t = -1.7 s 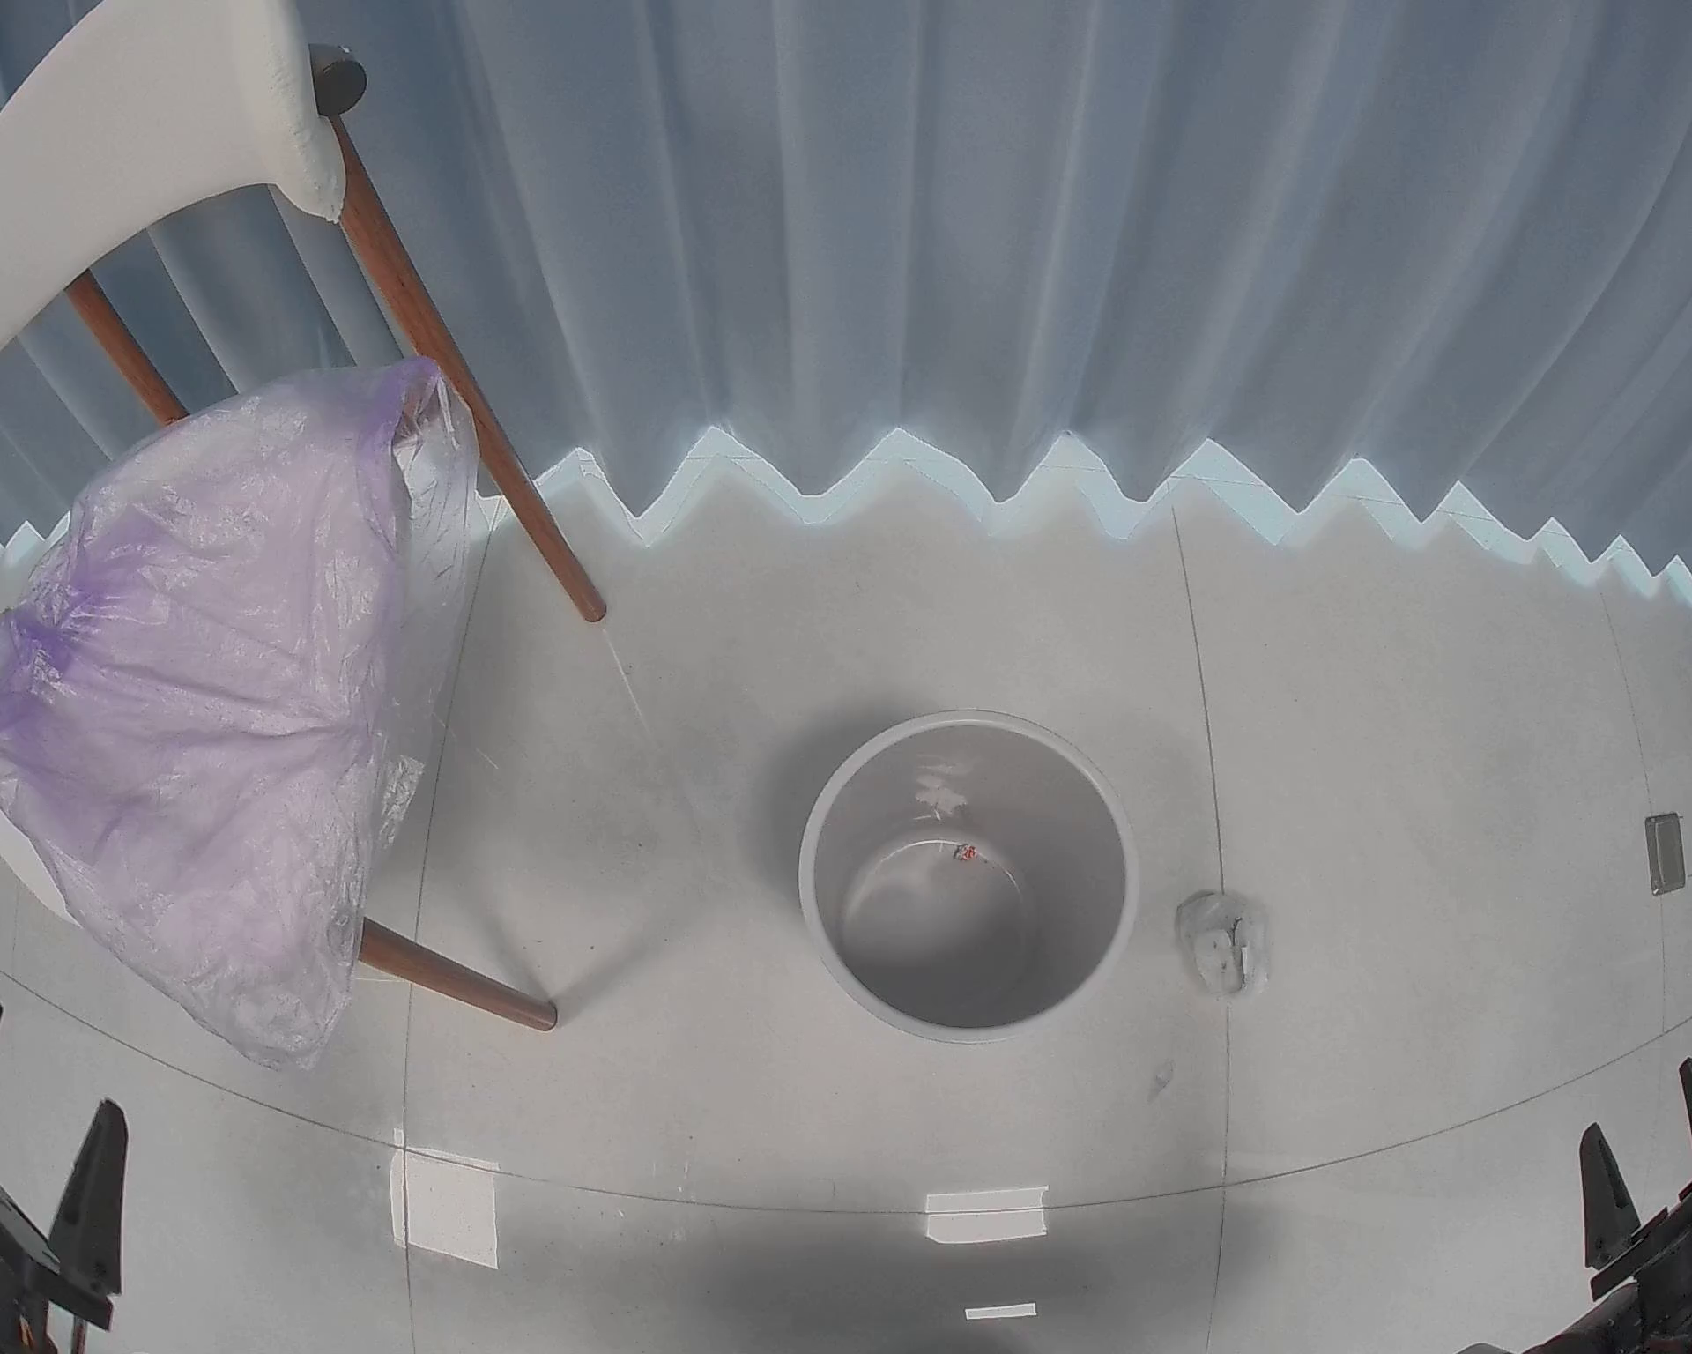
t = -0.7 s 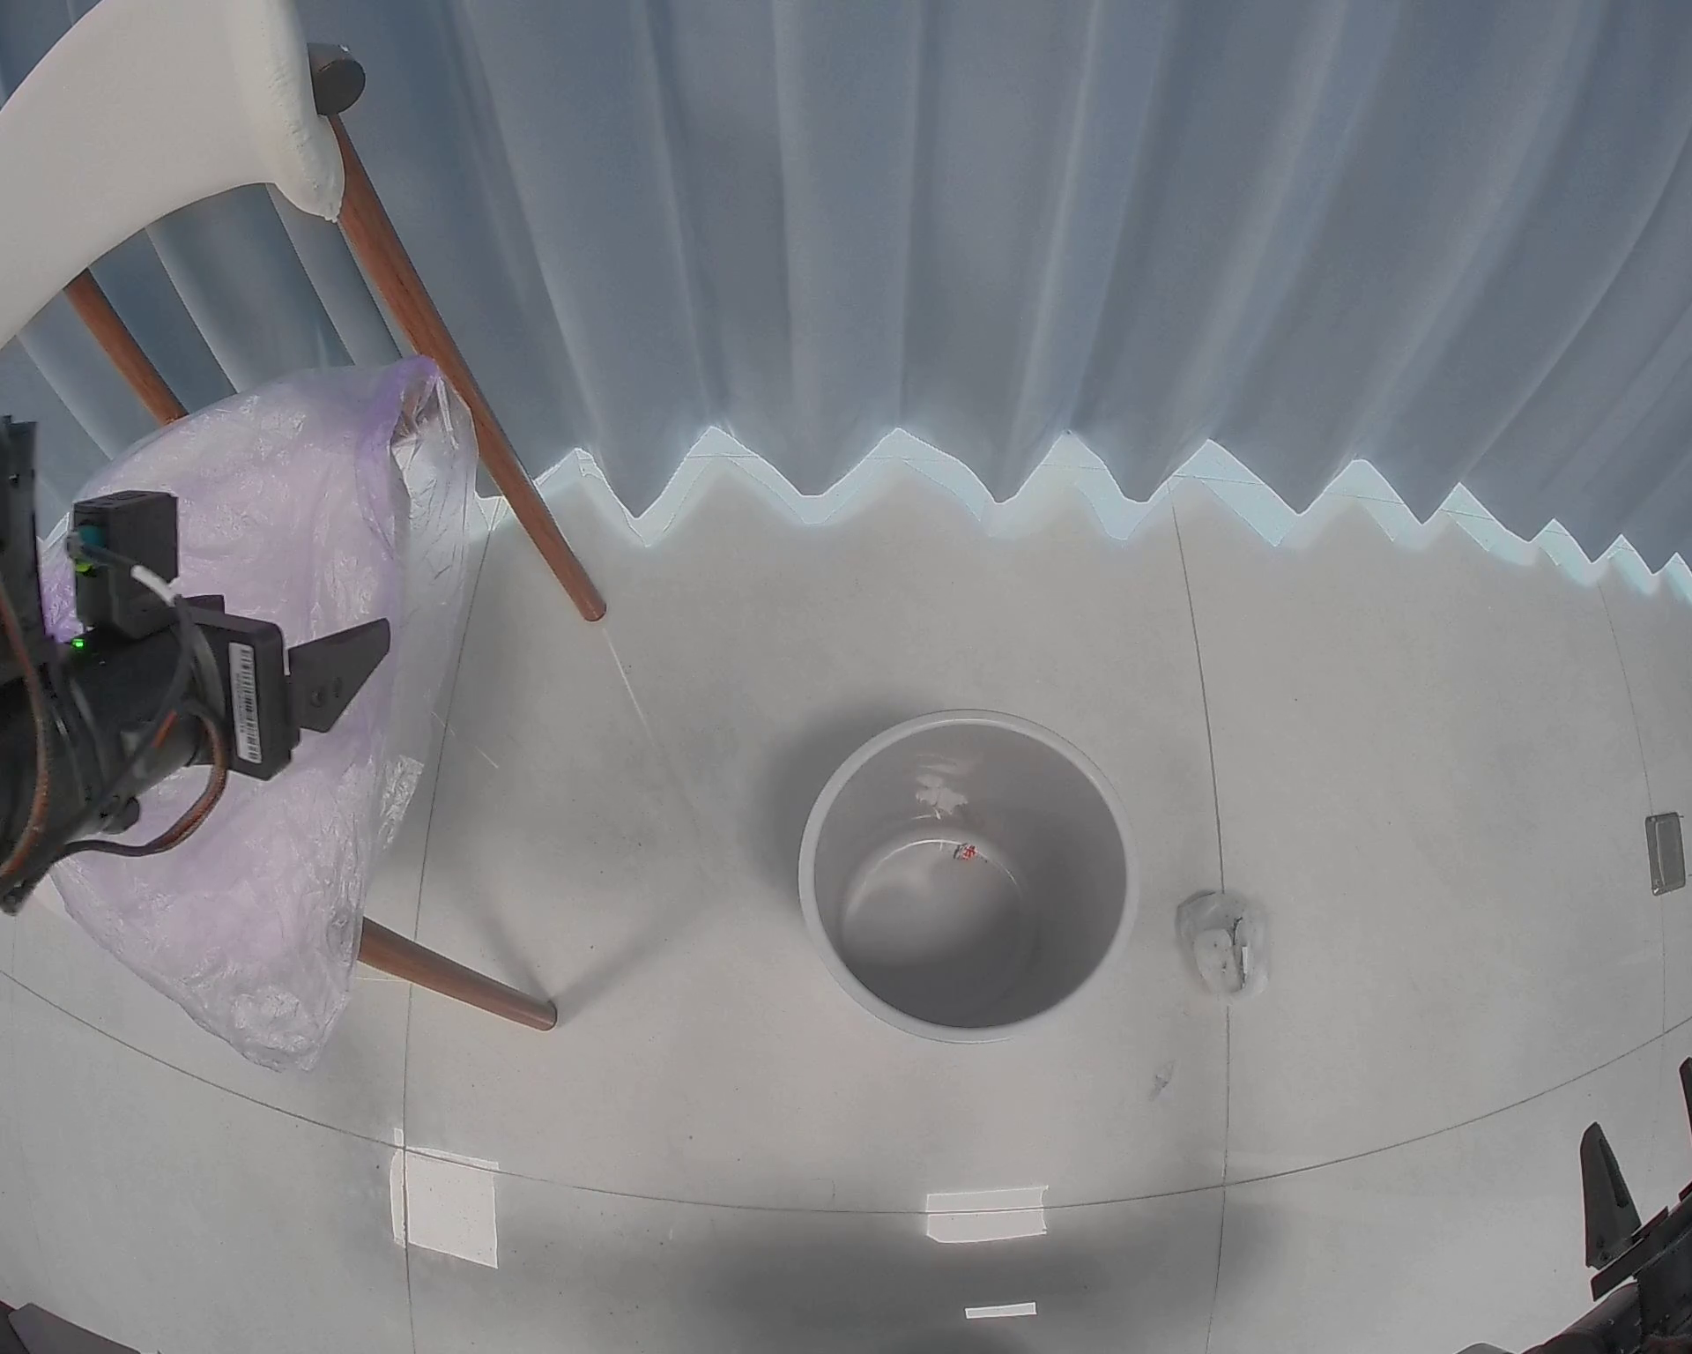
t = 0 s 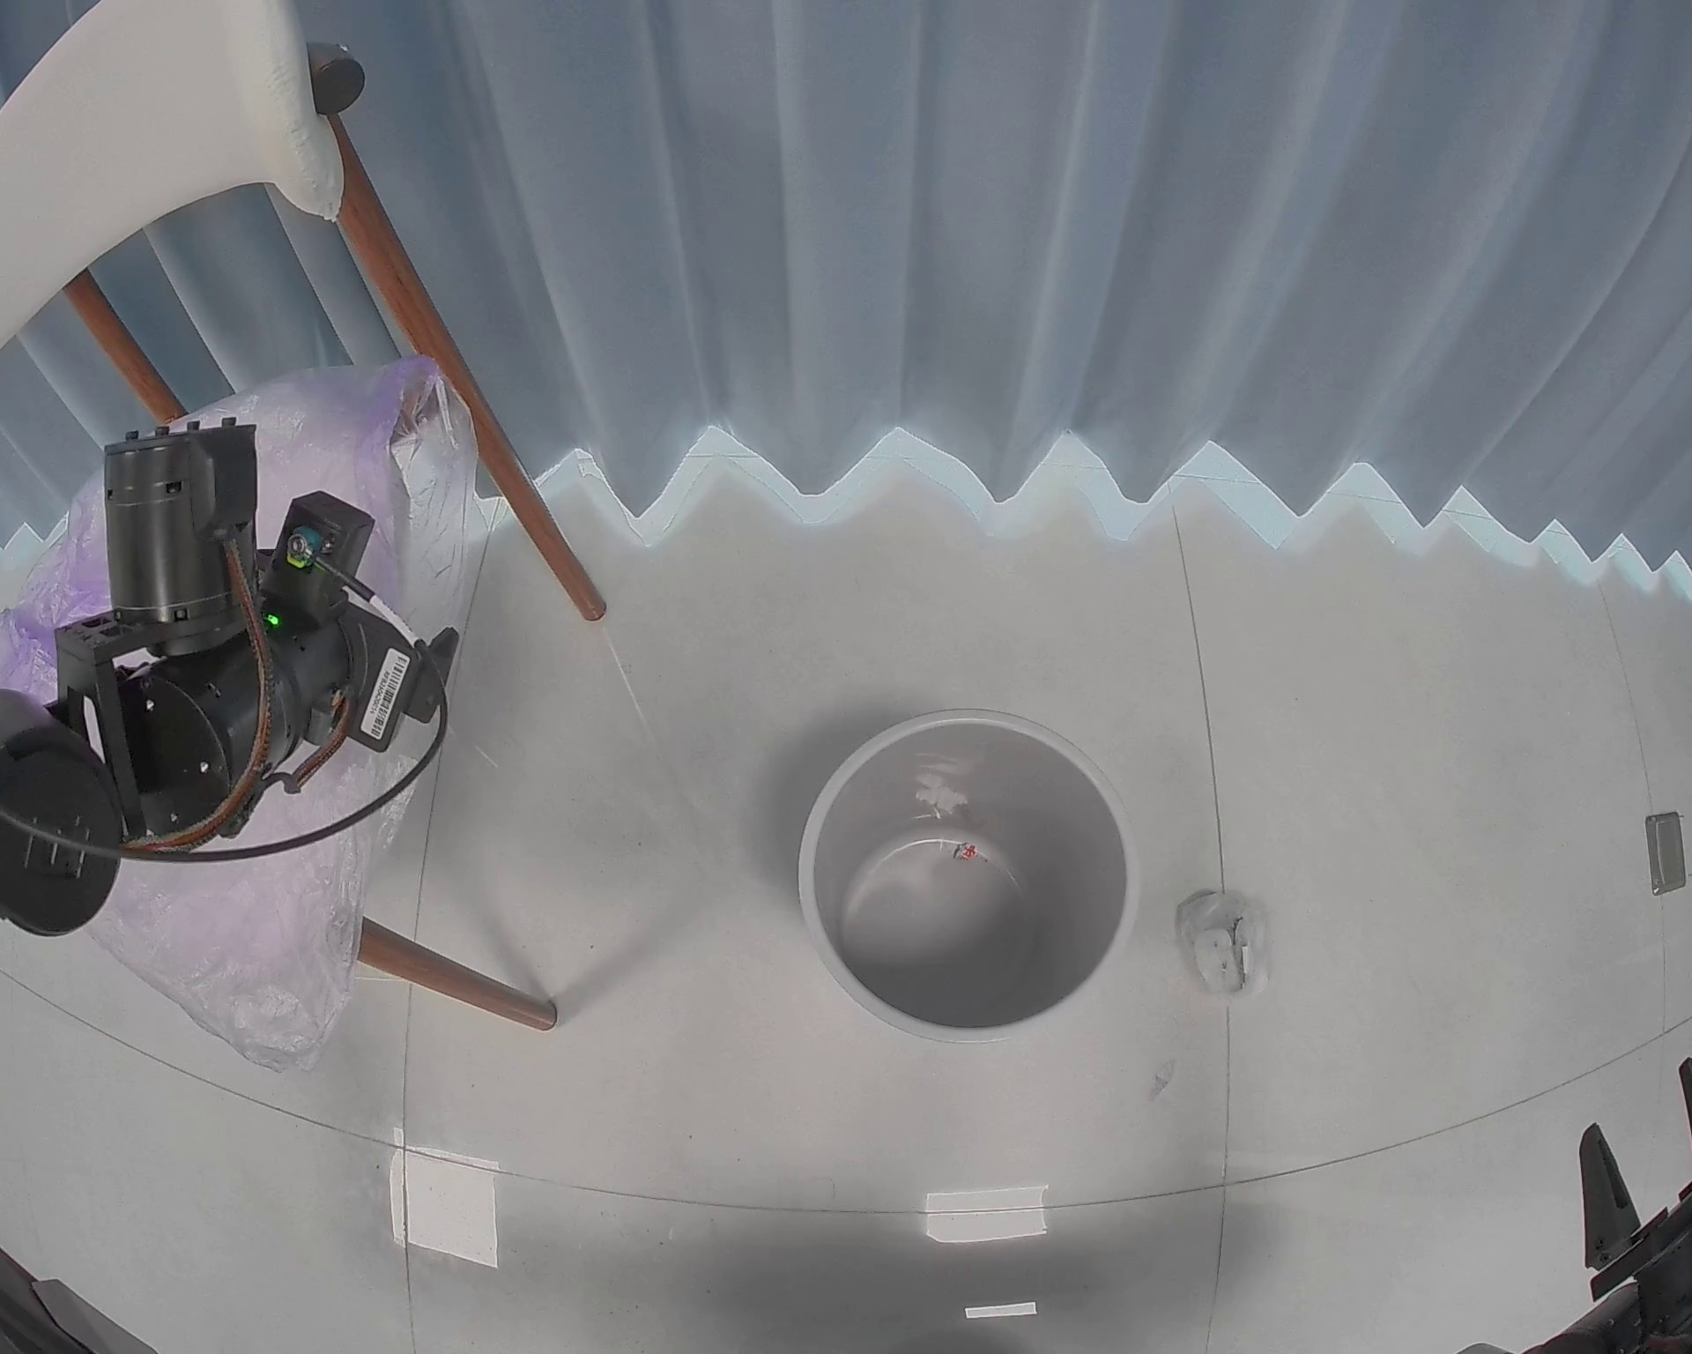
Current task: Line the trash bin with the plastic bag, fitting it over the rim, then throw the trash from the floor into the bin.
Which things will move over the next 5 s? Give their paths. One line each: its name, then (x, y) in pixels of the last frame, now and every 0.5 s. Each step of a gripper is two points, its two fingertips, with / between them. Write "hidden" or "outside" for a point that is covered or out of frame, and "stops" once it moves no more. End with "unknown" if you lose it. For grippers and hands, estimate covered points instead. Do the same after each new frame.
purple plastic bag: (233, 693) (233, 693) (228, 691) (239, 682) (357, 650) (586, 632) (809, 680) (1031, 727) (1049, 817) (1071, 912) (1038, 876)
robot's left gripper: (298, 562)/(443, 638) (310, 587)/(447, 665) (361, 627)/(380, 638) (332, 585)/(339, 589) (405, 495)/(413, 496) (831, 329)/(842, 328) (1088, 450)/(1101, 451) (1031, 593)/(1042, 596) (1082, 729)/(1094, 733) (1149, 867)/(1161, 873) (1038, 739)/(1049, 744)

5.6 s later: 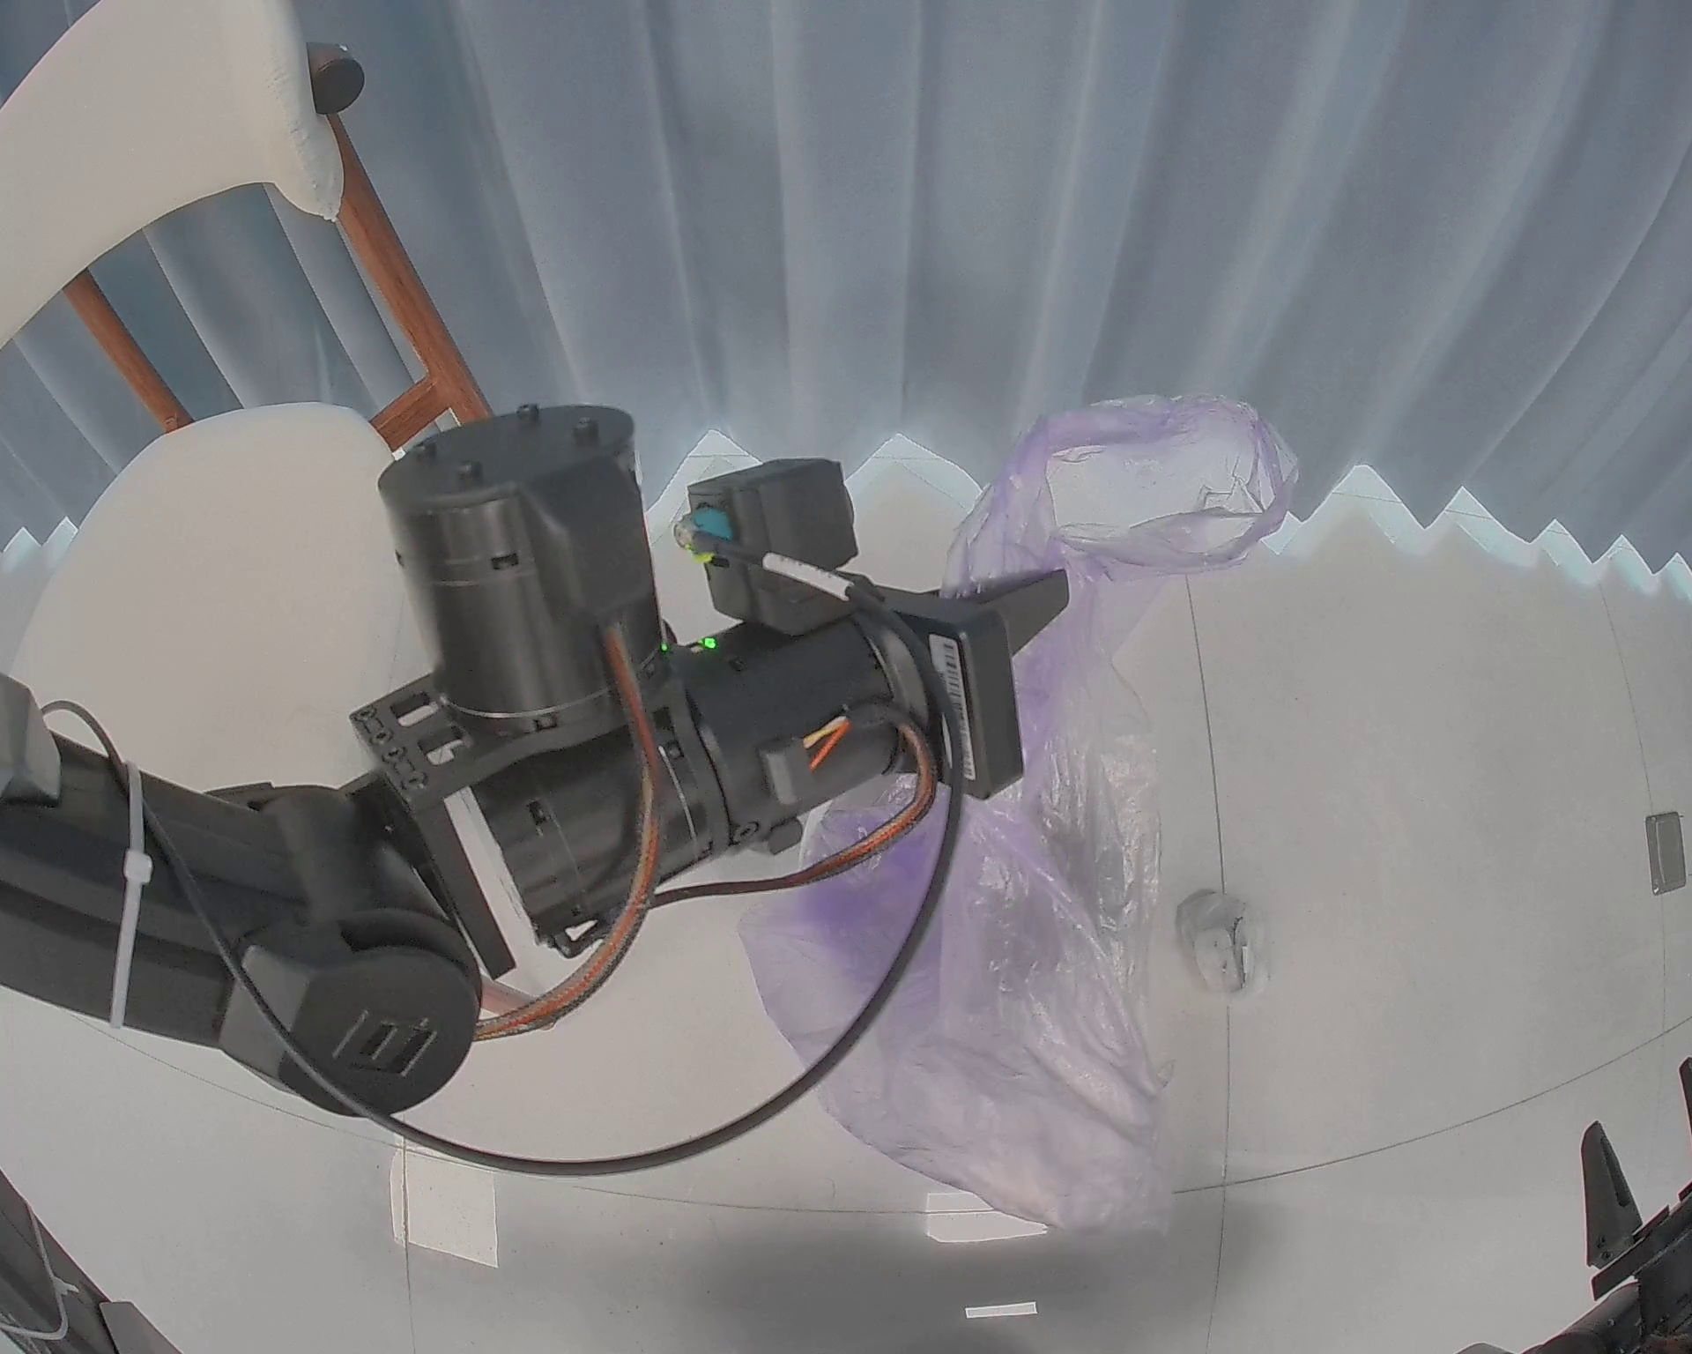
purple plastic bag: (999, 833) (966, 833) (943, 829) (968, 810) (990, 854) (1007, 875) (1011, 869) stops
robot's left gripper: (1046, 580)/(1056, 582) (942, 666)/(950, 667) (750, 682)/(758, 684) (851, 630)/(859, 632) (885, 808)/(892, 813) (955, 822)/(961, 828) (953, 802)/(959, 808) (956, 801)/(963, 807) (964, 808)/(970, 814) (961, 807)/(968, 812) (954, 796)/(974, 812)
robot's right gripper: (1595, 1131)/(1684, 1072) (1595, 1130)/(1684, 1072) (1595, 1130)/(1684, 1072) (1595, 1131)/(1684, 1072) (1593, 1133)/(1683, 1073) (1635, 1088)/outside (1524, 983)/(1561, 974) (1183, 804)/(1269, 874) (1041, 736)/(1139, 821) (1059, 750)/(1079, 768) (1097, 703)/(1102, 709)

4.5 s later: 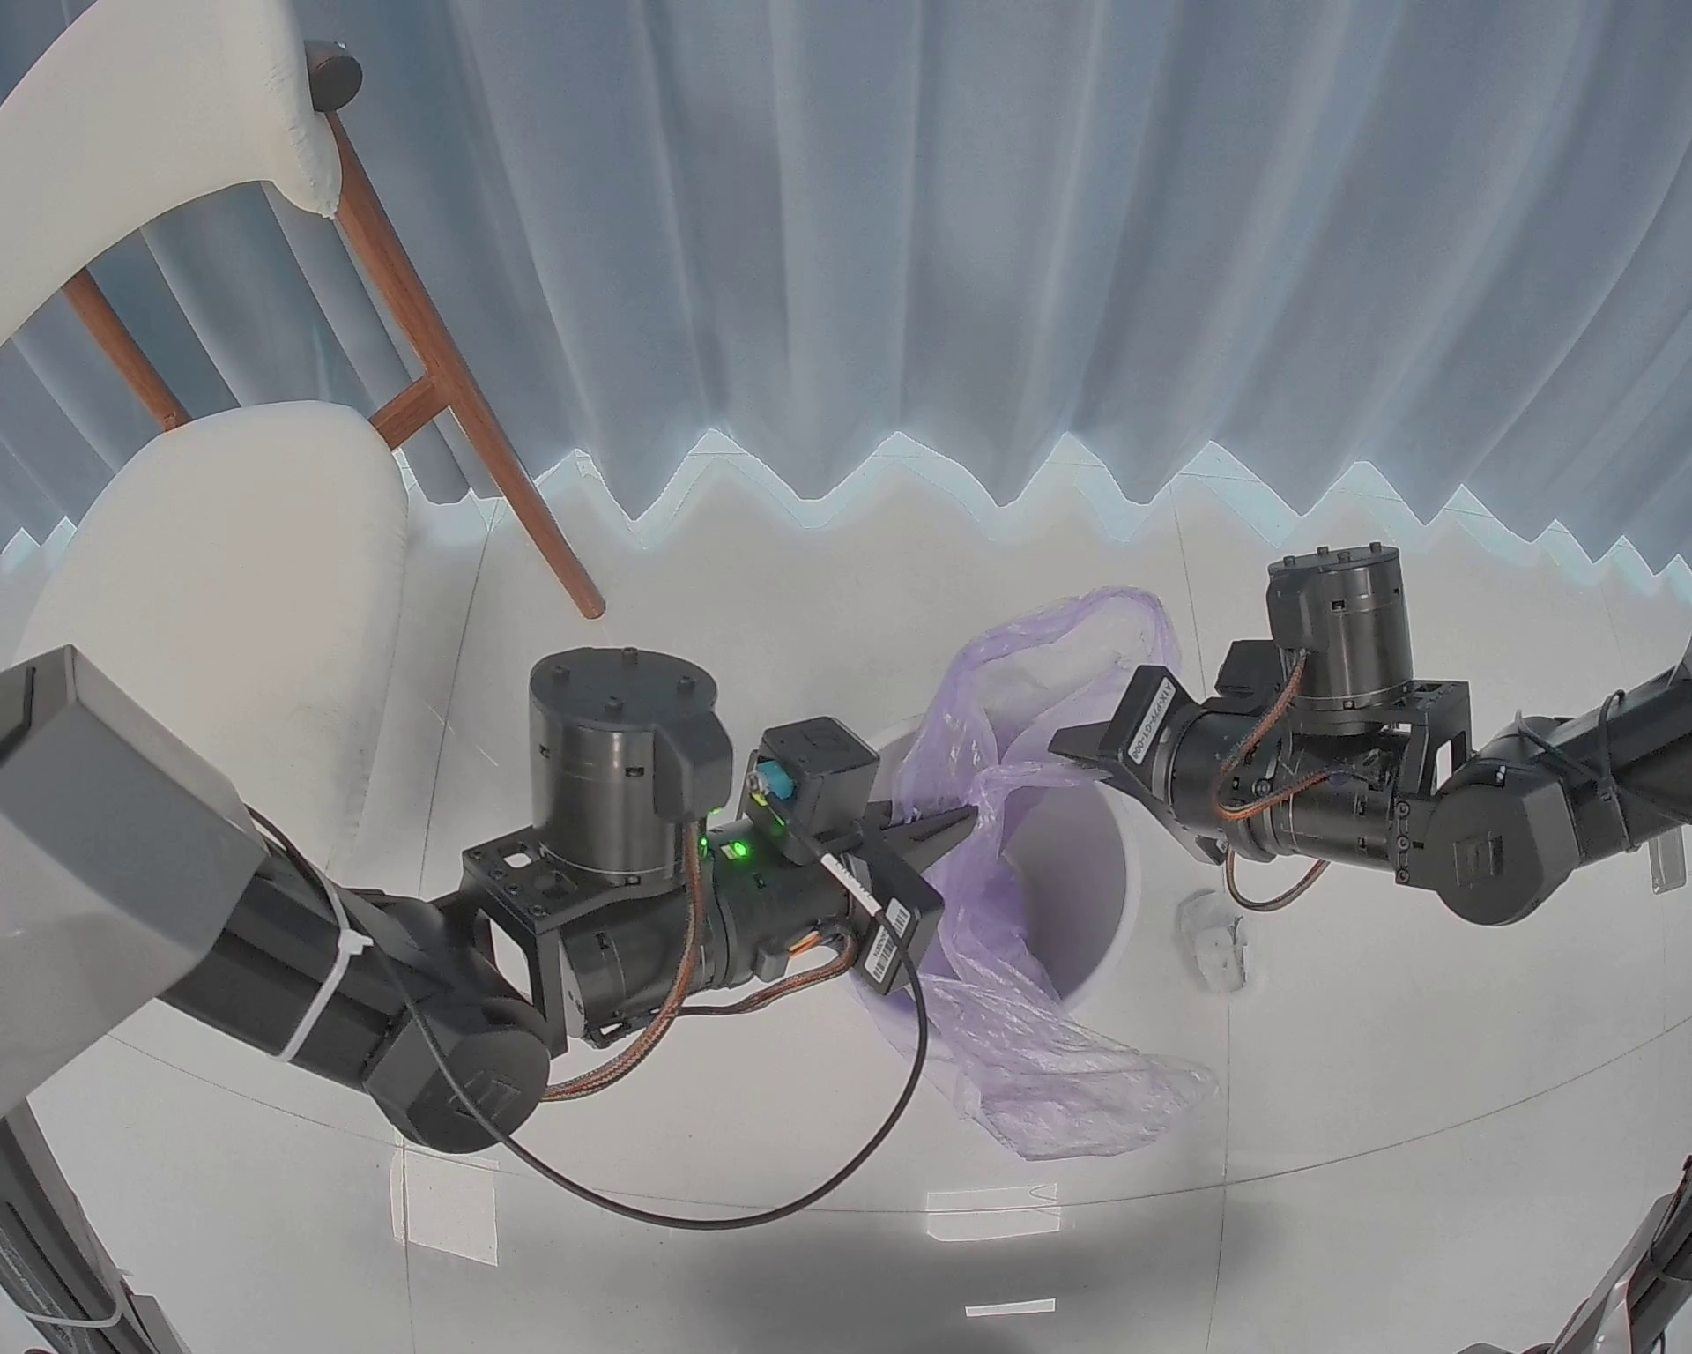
purple plastic bag: (1015, 875) (1022, 876) (1028, 878) (1028, 878) (1018, 870) (999, 851) (979, 831) (972, 821) (975, 811) (968, 783) (972, 793)
robot's left gripper: (961, 807)/(968, 812) (954, 796)/(974, 812) (833, 797)/(985, 877) (871, 828)/(1026, 885) (915, 866)/(937, 874) (878, 817)/(886, 818) (754, 750)/(761, 751) (770, 787)/(776, 786) (785, 736)/(791, 733) (762, 690)/(767, 687) (765, 764)/(770, 761)
robot's right gripper: (1059, 750)/(1079, 768) (1097, 703)/(1102, 709) (1135, 669)/(1140, 673) (1124, 679)/(1130, 683) (1134, 670)/(1140, 674) (1178, 631)/(1183, 635) (1243, 626)/(1247, 629) (1230, 739)/(1233, 742) (1196, 728)/(1200, 730) (1157, 687)/(1161, 690) (1189, 724)/(1193, 727)

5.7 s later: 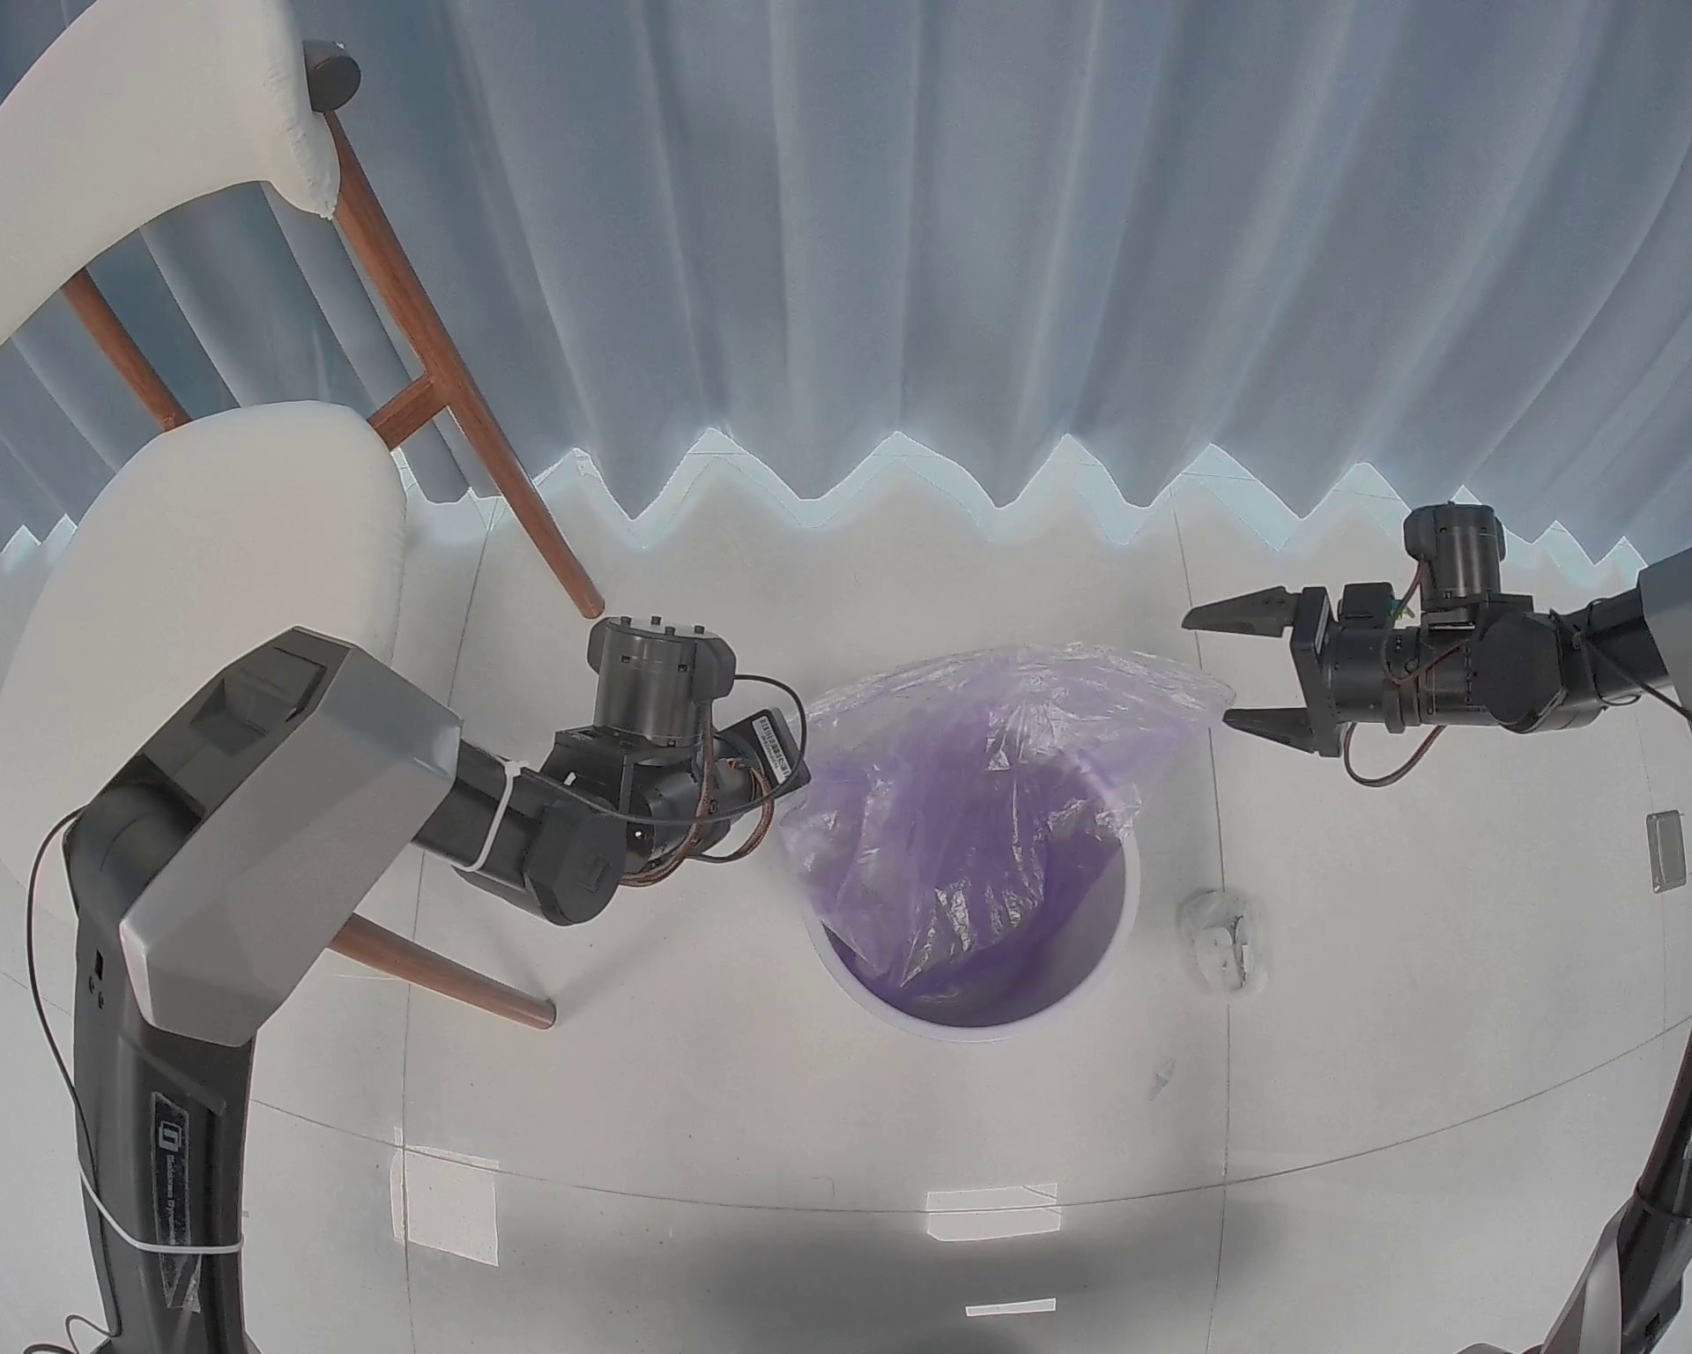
robot's left gripper: (770, 755)/(776, 753) (797, 760)/(803, 758) (806, 755)/(812, 752) (759, 734)/(764, 731) (831, 750)/(837, 748) (844, 758)/(850, 756) (718, 714)/(724, 712) (739, 775)/(744, 773) (809, 824)/(815, 821) (824, 829)/(830, 827) (768, 851)/(774, 849)
robot's right gripper: (1185, 632)/(1227, 725) (966, 689)/(1054, 782) (964, 737)/(1014, 770) (1123, 718)/(1128, 722) (1027, 719)/(1110, 759) (983, 763)/(1039, 775) (1168, 674)/(1173, 676) (1233, 745)/(1238, 747) (1183, 681)/(1219, 696) (1061, 715)/(1148, 732) (1156, 756)/(1161, 757)

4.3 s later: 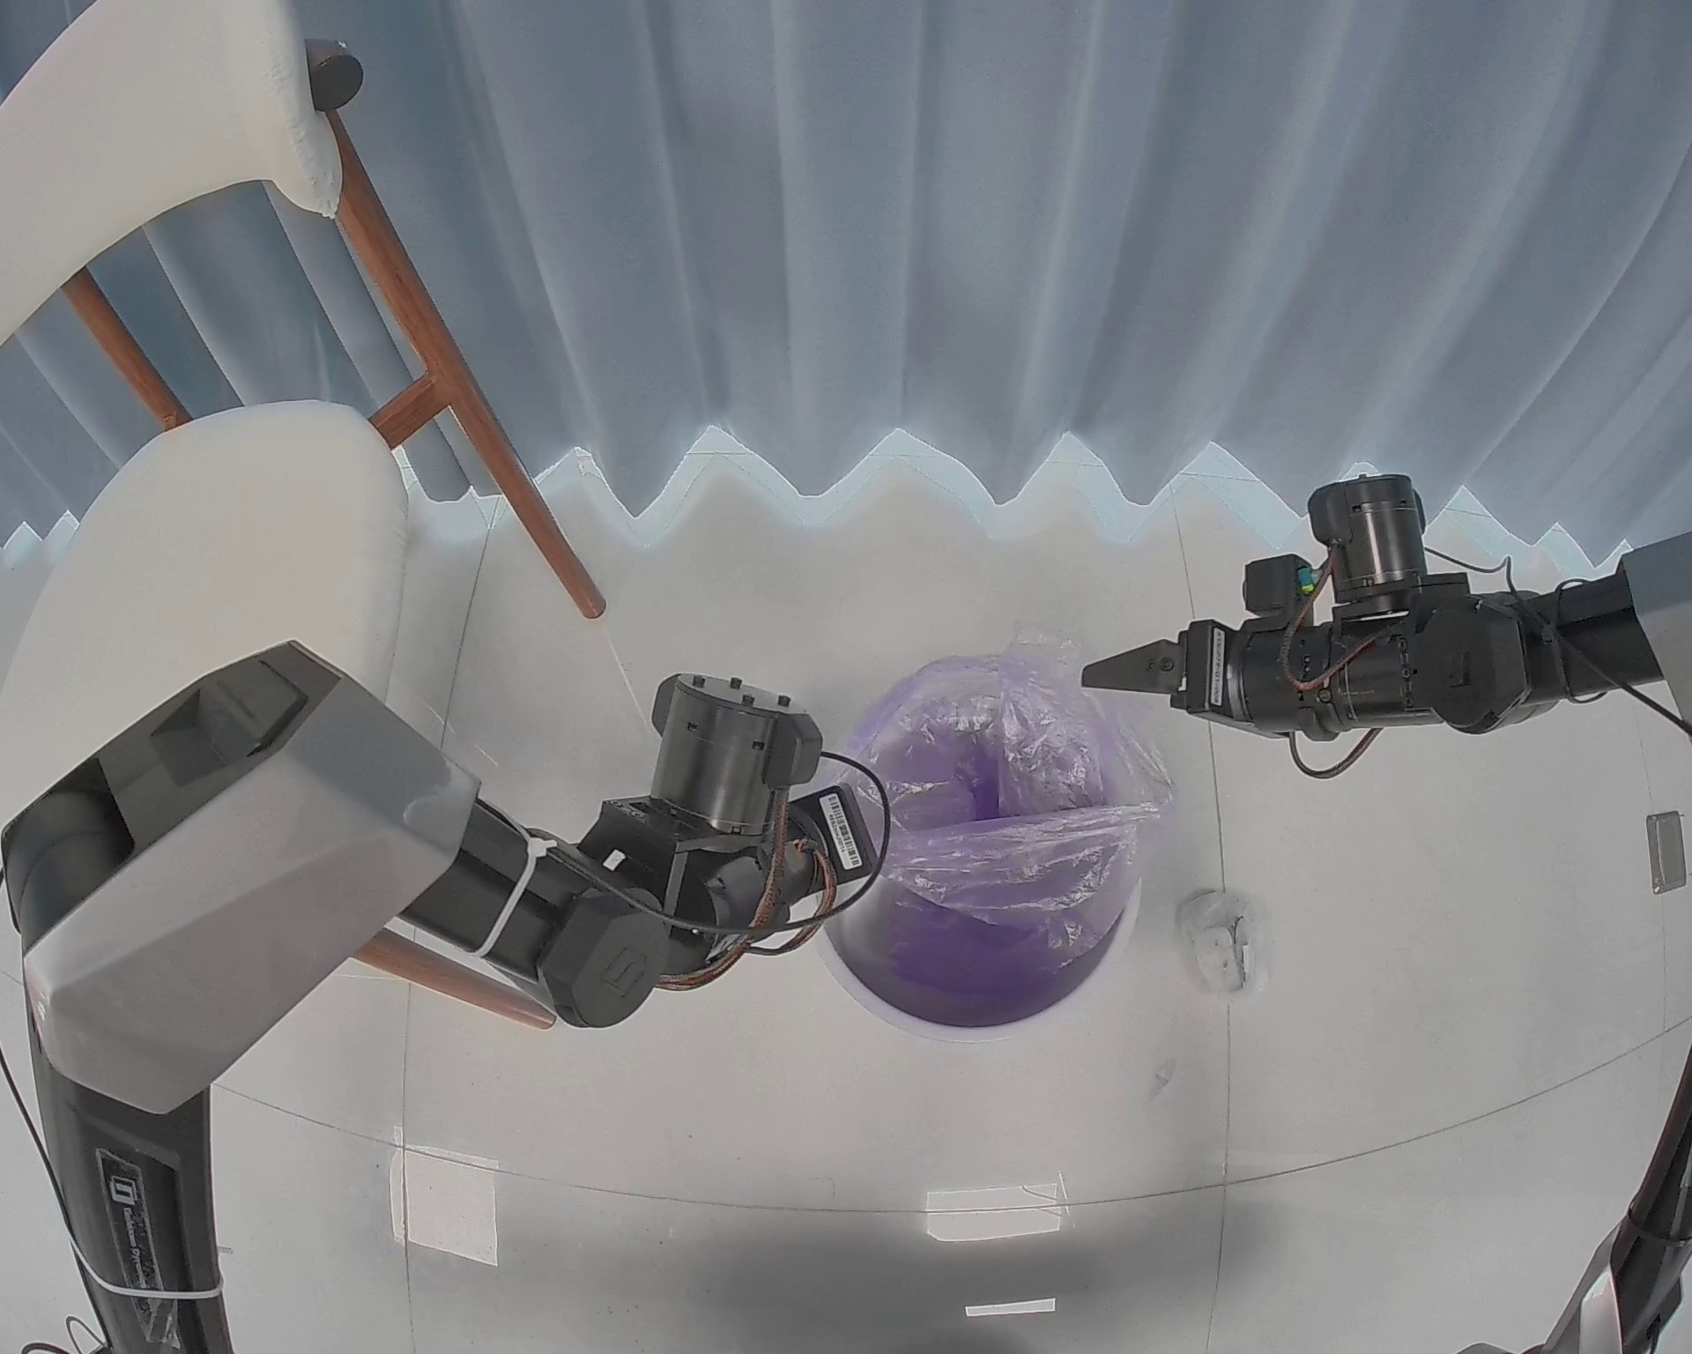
purple plastic bag: (994, 830) (986, 830) (994, 841) (987, 860) (975, 881) (956, 896) (953, 904) (954, 891) (960, 878) (975, 885) (987, 893)
robot's left gripper: (823, 826)/(829, 824) (798, 829)/(804, 827) (758, 880)/(764, 878) (755, 920)/(762, 919) (721, 953)/(728, 952) (694, 973)/(700, 974) (722, 1007)/(728, 1008) (706, 1025)/(713, 1026) (692, 995)/(720, 999) (616, 959)/(749, 975) (486, 868)/(616, 854)
robot's right gripper: (1093, 684)/(1179, 707) (1110, 723)/(1121, 725) (1204, 809)/(1209, 810) (1235, 920)/(1241, 921) (1201, 1022)/(1207, 1022) (1146, 1053)/(1152, 1053) (1123, 1073)/(1129, 1072) (1143, 1049)/(1149, 1048) (1153, 1025)/(1160, 1025) (1132, 991)/(1228, 989) (1190, 876)/(1272, 893)

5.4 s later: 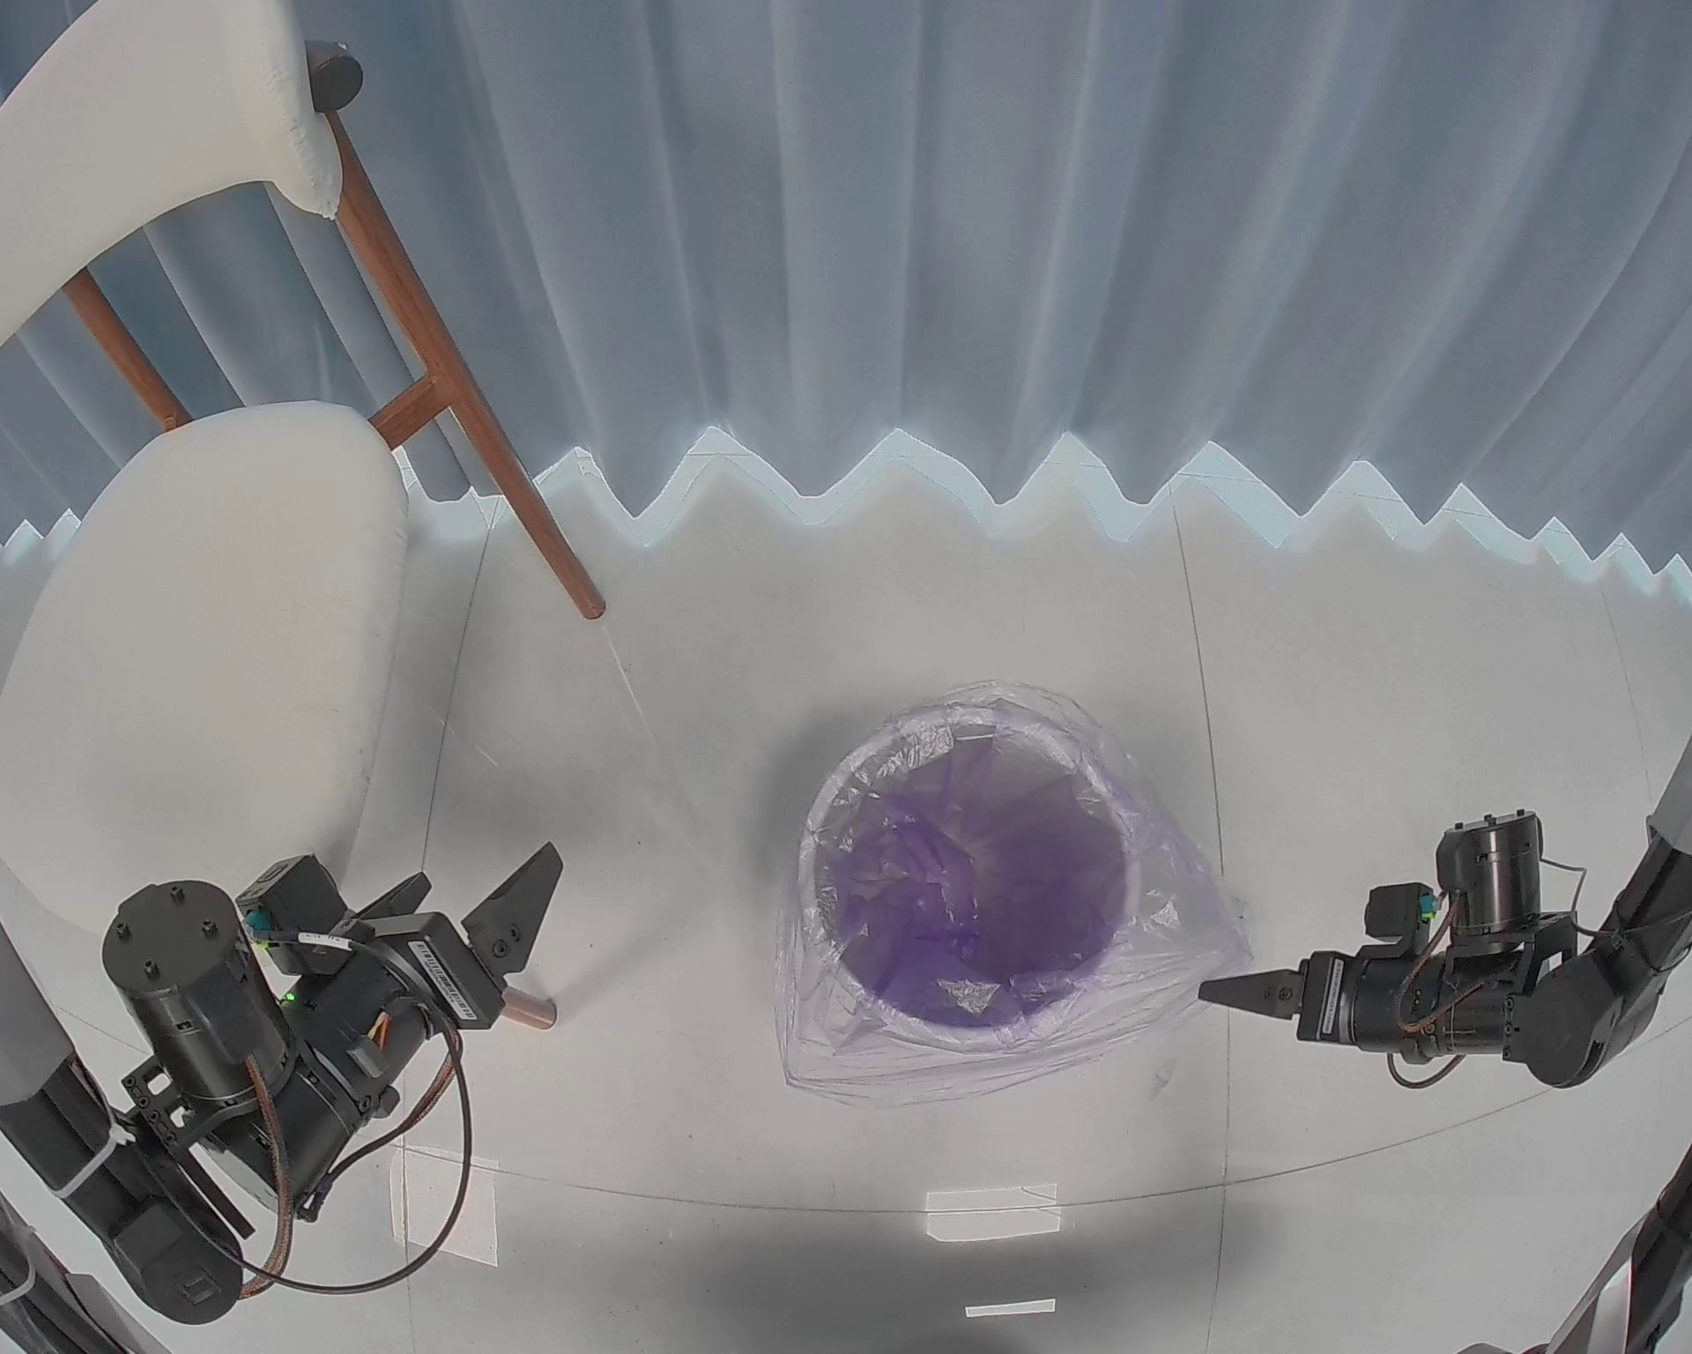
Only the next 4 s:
robot's left gripper: (425, 879)/(548, 856) (461, 894)/(588, 875) (465, 933)/(596, 919) (442, 941)/(572, 926) (426, 935)/(556, 915) (425, 935)/(555, 914) (427, 938)/(557, 918) stops
robot's right gripper: (1206, 998)/(1284, 1010) (1216, 926)/(1250, 963) (1311, 844)/(1318, 888) (1198, 925)/(1228, 962) (1071, 885)/(1177, 868) (1110, 885)/(1210, 873) (1121, 849)/(1205, 854) (1236, 886)/(1246, 883) (1195, 941)/(1199, 939)

